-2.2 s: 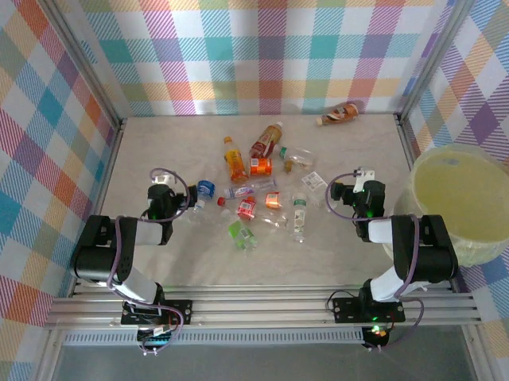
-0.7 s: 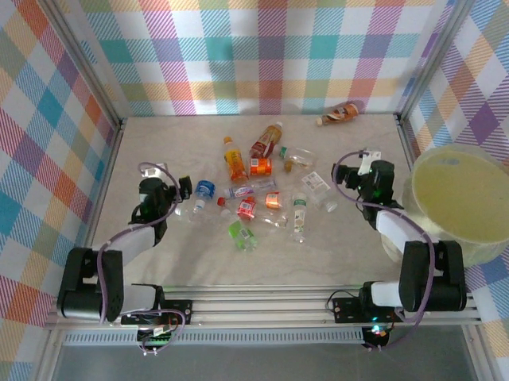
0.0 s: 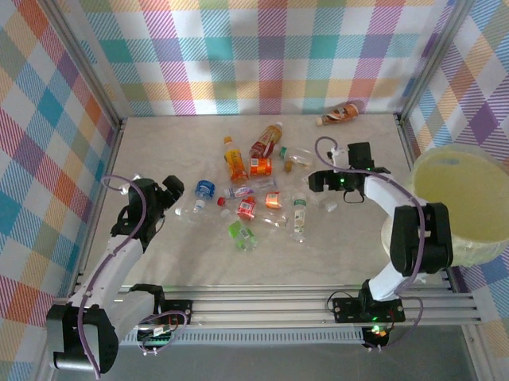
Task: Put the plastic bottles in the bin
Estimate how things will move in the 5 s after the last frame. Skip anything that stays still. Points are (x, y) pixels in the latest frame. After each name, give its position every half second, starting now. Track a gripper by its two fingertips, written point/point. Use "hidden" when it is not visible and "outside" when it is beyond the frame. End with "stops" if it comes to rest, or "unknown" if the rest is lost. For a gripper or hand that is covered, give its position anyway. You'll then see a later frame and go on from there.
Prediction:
clear square bottle with white label: (319, 191) (318, 190) (320, 188) (322, 185) (341, 164) (371, 133) (422, 139) (453, 164) hidden hidden hidden
bin with yellow liner: (450, 208) (450, 208) (450, 208) (450, 208) (450, 208) (450, 208) (450, 208) (450, 208) (449, 207) (446, 203) (443, 199)
robot's left gripper: (155, 202)/(174, 183) (161, 209)/(179, 188) (165, 211)/(183, 191) (175, 206)/(193, 188) (193, 200)/(214, 186) (247, 179)/(268, 181) (281, 178)/(300, 189) (276, 174)/(297, 184) stops
robot's right gripper: (311, 182)/(334, 179) (304, 196)/(325, 184) (308, 194)/(327, 184) (312, 185)/(332, 177) (315, 170)/(337, 167) (349, 135)/(378, 137) (418, 137)/(453, 146) (439, 168)/(470, 183) (429, 175)/(453, 192) (415, 165)/(434, 183) (410, 163)/(429, 182)

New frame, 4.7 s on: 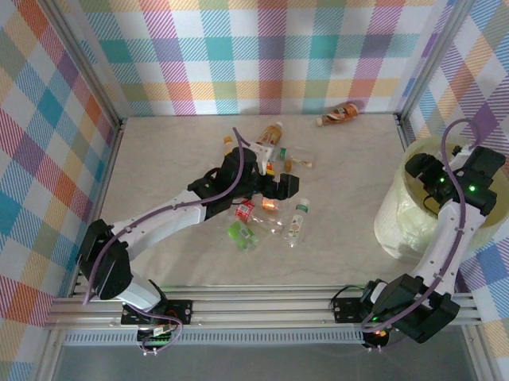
clear unlabelled bottle with white cap: hidden hidden hidden hidden hidden hidden (192, 217) (192, 217) (192, 217) (190, 217) (179, 209)
robot's left gripper: (274, 174)/(298, 181) (272, 175)/(296, 182) (264, 172)/(290, 176) (238, 172)/(267, 171) (233, 174)/(261, 169) (203, 186)/(231, 175) (173, 211)/(197, 192) (174, 221)/(187, 198) (182, 223)/(193, 202) (186, 223)/(193, 207) (176, 213)/(181, 201)
robot's right gripper: (413, 164)/(430, 181) (410, 162)/(430, 182) (419, 163)/(443, 185) (431, 156)/(457, 179) (425, 158)/(452, 180) (427, 141)/(455, 161) (332, 148)/(353, 144) (290, 164)/(311, 161) (278, 175)/(299, 170) (276, 179)/(296, 170) (274, 175)/(293, 166)

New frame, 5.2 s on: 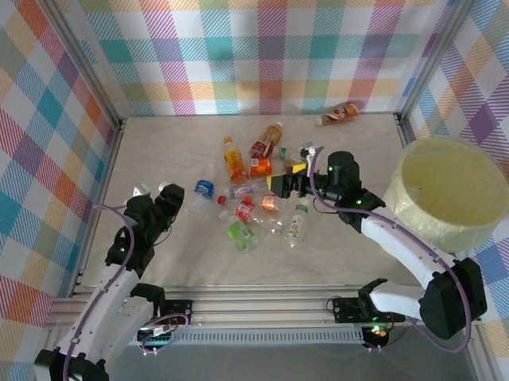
clear unlabelled bottle with white cap: (174, 205) (235, 172) (251, 174) (263, 170) (312, 151) (407, 138) hidden hidden hidden hidden hidden
robot's left gripper: (177, 199)/(181, 188) (229, 165)/(236, 162) (243, 165)/(250, 165) (242, 162)/(258, 161) (232, 162)/(250, 157) (222, 173)/(240, 162) (214, 178)/(235, 166) (211, 183)/(234, 169) (211, 188)/(234, 173) (207, 191)/(231, 176) (192, 189)/(218, 176)
robot's right gripper: (268, 179)/(286, 170) (242, 193)/(254, 180) (239, 197)/(250, 185) (248, 188)/(258, 181) (304, 156)/(320, 152) (385, 147)/(406, 150) (419, 168)/(440, 176) (424, 183)/(446, 192) (417, 192)/(443, 203) (414, 183)/(445, 198) (403, 165)/(435, 183)

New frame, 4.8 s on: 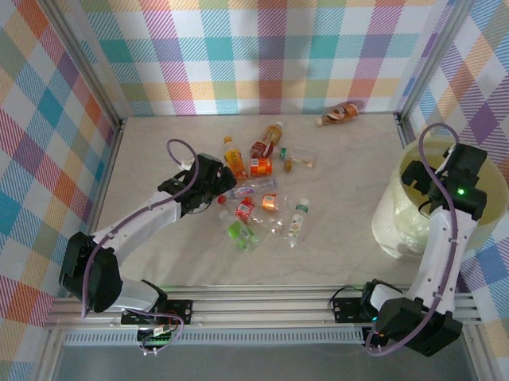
blue-label bottle: hidden (205, 187) (205, 187) (205, 185) (205, 184) (207, 180) (217, 165) (240, 160) (268, 167) (276, 165) (288, 164)
robot's left gripper: (202, 192)/(226, 178) (186, 191)/(213, 182) (191, 194)/(218, 187) (194, 190)/(219, 188) (190, 186)/(215, 188) (198, 193)/(213, 194) (208, 177)/(222, 174) (241, 167)/(251, 167) (274, 177)/(282, 183) (284, 178)/(290, 185) (285, 176)/(292, 183)
robot's right gripper: (413, 174)/(446, 191) (372, 149)/(400, 161) (295, 153)/(317, 155) (295, 158)/(318, 162) (295, 158)/(317, 163) (295, 159)/(318, 164) (290, 158)/(311, 163) (279, 155)/(292, 156) (273, 160)/(282, 155) (269, 165)/(275, 157) (270, 159)/(275, 155)

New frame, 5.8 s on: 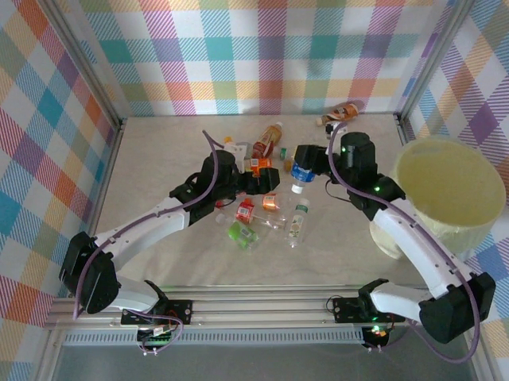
blue-label bottle: (306, 162) (350, 159) (393, 155) hidden hidden hidden hidden hidden hidden hidden hidden
robot's left gripper: (254, 173)/(278, 174) (242, 175)/(267, 173) (242, 175)/(266, 172) (252, 173)/(275, 172) (266, 173)/(286, 174) (297, 176)/(315, 188) (288, 174)/(310, 184) (276, 175)/(300, 183) (252, 174)/(278, 174) (219, 200)/(245, 187) (212, 219)/(237, 203)
robot's right gripper: (298, 148)/(312, 149) (348, 128)/(365, 130) (392, 126)/(413, 130) (432, 152)/(454, 158) (448, 172)/(469, 180) (443, 186)/(463, 195) (434, 184)/(461, 197) (426, 172)/(457, 188) (394, 147)/(432, 160) (330, 148)/(355, 150) (303, 158)/(321, 156)

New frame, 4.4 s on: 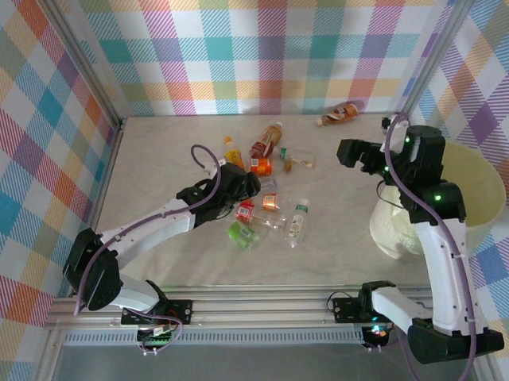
lime-green-label bottle: (240, 233) (240, 233) (240, 233) (240, 234) (238, 238) (237, 229) (244, 211) (255, 189) (265, 170) stops
robot's left gripper: (225, 192)/(251, 181) (212, 214)/(237, 198) (213, 235)/(235, 219) (221, 235)/(240, 221) (222, 235)/(236, 225) (225, 222)/(238, 214) (239, 185)/(252, 181) (254, 150)/(266, 148) (255, 153)/(267, 151) stops
robot's right gripper: (343, 143)/(373, 147) (309, 155)/(327, 153) (301, 158)/(319, 156) (301, 158)/(320, 156) (301, 158)/(320, 157) (300, 158)/(319, 158) (286, 168)/(302, 162) (268, 184)/(282, 172) (256, 189)/(270, 174) (256, 187)/(268, 175) (260, 181)/(270, 173)

